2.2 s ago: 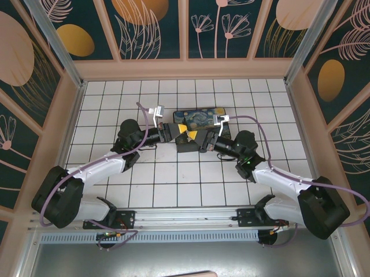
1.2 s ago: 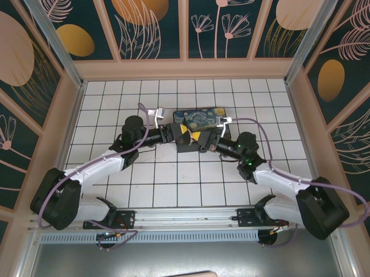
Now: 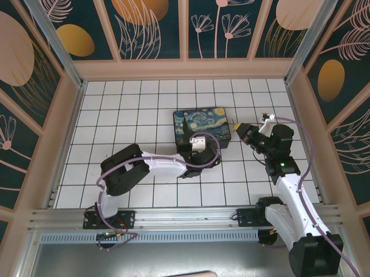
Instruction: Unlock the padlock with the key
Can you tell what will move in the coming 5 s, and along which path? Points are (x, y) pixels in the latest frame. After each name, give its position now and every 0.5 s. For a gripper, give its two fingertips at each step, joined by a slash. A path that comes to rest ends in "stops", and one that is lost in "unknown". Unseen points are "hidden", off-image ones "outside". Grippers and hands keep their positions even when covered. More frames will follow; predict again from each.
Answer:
Starry Night tin box: (202, 130) (202, 128) (201, 121) (201, 121) (201, 121) (200, 121) (200, 121) (200, 121) (200, 121) (192, 124) (183, 128)
small padlock: hidden hidden hidden hidden hidden hidden hidden hidden (204, 139) (195, 142) (183, 147)
small keys on a ring: (234, 125) (232, 125) (231, 130) (242, 125) (247, 123) (246, 124) (245, 125) (239, 122) (231, 114) (220, 121) (217, 125)
robot's left gripper: (196, 155)/(210, 154) (199, 150)/(207, 149) (199, 147)/(202, 147) (199, 147)/(213, 145) (199, 147)/(210, 143) (191, 148)/(201, 145) (180, 146)/(193, 142) (163, 134)/(176, 127) (155, 130)/(165, 123) (153, 123)/(164, 117) (164, 153)/(177, 152)
robot's right gripper: (236, 125)/(236, 125) (234, 124)/(234, 125) (234, 127)/(234, 127) (242, 122)/(242, 122) (250, 118)/(250, 119) (249, 118)/(249, 118) (248, 121)/(248, 121) (244, 119)/(244, 120) (233, 106)/(233, 106) (218, 118)/(219, 118) (219, 122)/(219, 122)

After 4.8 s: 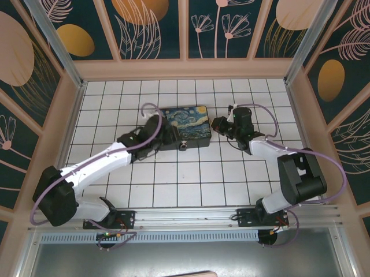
small keys on a ring: (212, 128) (225, 120) (226, 119) (226, 120) (226, 121) (226, 121) (226, 121) (226, 121) (226, 121) (223, 121) (218, 123)
robot's left gripper: (162, 134)/(174, 131) (173, 159)/(186, 158) (178, 154)/(191, 151) (179, 149)/(189, 147) (180, 148)/(185, 146) (180, 146)/(184, 145) (169, 151)/(180, 150) (173, 144)/(184, 144) (175, 142)/(182, 142) (174, 143)/(183, 142) (143, 114)/(156, 109)
robot's right gripper: (213, 122)/(213, 123) (227, 118)/(227, 119) (228, 117)/(228, 117) (228, 119)/(228, 119) (228, 119)/(228, 119) (228, 119)/(228, 119) (228, 119)/(228, 119) (228, 119)/(228, 119) (228, 118)/(228, 118) (225, 119)/(226, 119) (220, 124)/(220, 124)

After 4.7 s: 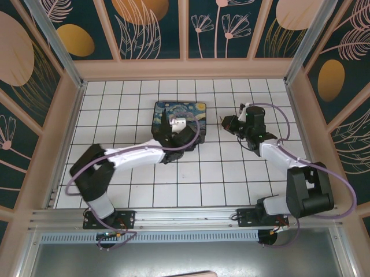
Starry Night tin box: (179, 122) (180, 123) (181, 124) (184, 127) (187, 131) (188, 132) (188, 132) (187, 133) (187, 135) (192, 139) (193, 140)
small padlock: hidden hidden (182, 143) (186, 145) (191, 148) (192, 150) (192, 150) (191, 151) (191, 151) (195, 158) (196, 159)
small keys on a ring: (221, 122) (216, 124) (211, 126) (209, 125) (211, 124) (219, 127) (221, 130) (217, 133) (216, 129) (207, 131) (217, 132)
robot's left gripper: (174, 138)/(189, 137) (132, 120)/(142, 114) (142, 133)/(150, 128) (143, 132)/(152, 128) (155, 130)/(164, 127) (148, 146)/(158, 143) (151, 151)/(160, 148) (151, 153)/(160, 150) (149, 152)/(158, 149) (157, 135)/(165, 132) (156, 136)/(165, 134)
robot's right gripper: (223, 121)/(223, 121) (216, 122)/(217, 122) (210, 123)/(210, 123) (213, 122)/(213, 122) (201, 124)/(202, 124) (226, 121)/(226, 121) (218, 129)/(218, 129) (216, 129)/(216, 129) (216, 125)/(216, 125) (206, 128)/(206, 128) (220, 128)/(220, 128)

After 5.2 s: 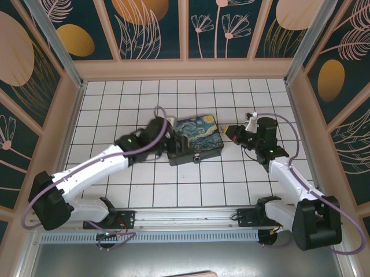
Starry Night tin box: (193, 140) (193, 140) (193, 140) (188, 137) (179, 135) (179, 133) stops
small padlock: (197, 159) hidden hidden hidden hidden hidden hidden hidden hidden (174, 151) hidden
small keys on a ring: (223, 132) (228, 131) (230, 129) (228, 130) (228, 130) (227, 130) (227, 130) (227, 130) (225, 131) (222, 133) (219, 134)
robot's left gripper: (175, 141)/(185, 142) (186, 167)/(198, 167) (190, 164)/(202, 161) (182, 162)/(193, 158) (169, 158)/(182, 154) (171, 155)/(181, 153) (174, 154)/(180, 153) (174, 151)/(178, 150) (165, 155)/(180, 154) (164, 154)/(178, 156) (167, 152)/(178, 154)
robot's right gripper: (224, 130)/(224, 130) (231, 128)/(231, 128) (233, 127)/(233, 127) (232, 127)/(232, 128) (231, 128)/(231, 128) (231, 128)/(231, 128) (230, 128)/(230, 128) (229, 128)/(229, 128) (229, 128)/(229, 128) (224, 132)/(224, 132) (222, 132)/(222, 132)

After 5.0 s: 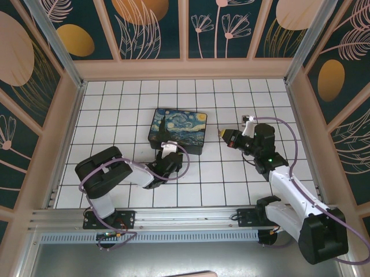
Starry Night tin box: (177, 131) (178, 130) (178, 130) (178, 129) (185, 128) (191, 128) (195, 130) (198, 132) stops
robot's left gripper: (167, 152)/(178, 154) (170, 150)/(177, 152) (171, 150)/(176, 151) (170, 149)/(175, 150) (176, 146)/(181, 147) (183, 135)/(187, 136) (194, 127)/(197, 128) (192, 130)/(197, 132) (171, 163)/(182, 170) (182, 154)/(192, 161) (185, 149)/(194, 156)

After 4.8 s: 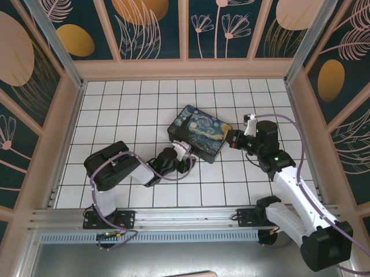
Starry Night tin box: (199, 134) (201, 133) (202, 132) (199, 135) (198, 138) (200, 141) (203, 144) (202, 145) (201, 147) (200, 156) (199, 160)
small padlock: (188, 151) (189, 149) (190, 148) (187, 145) (188, 141) (197, 136) (205, 130) (205, 130) (205, 133) (202, 143) (199, 147)
small keys on a ring: (223, 138) (221, 138) (220, 138) (224, 133) (227, 129) (229, 129) (232, 129) (225, 134) (219, 139) (215, 143) (201, 164)
robot's left gripper: (184, 151)/(194, 158) (186, 147)/(194, 152) (187, 148)/(191, 151) (183, 146)/(187, 148) (182, 146)/(185, 148) (195, 135)/(198, 137) (192, 111)/(204, 117) (184, 100)/(195, 104) (185, 106)/(193, 109) (174, 126)/(182, 129) (171, 130)/(181, 133)
robot's right gripper: (225, 133)/(225, 133) (223, 134)/(223, 134) (221, 134)/(221, 134) (224, 132)/(224, 132) (231, 125)/(232, 125) (236, 122)/(236, 122) (235, 126)/(235, 126) (232, 130)/(232, 130) (224, 135)/(224, 135) (219, 139)/(219, 139) (205, 161)/(205, 161)

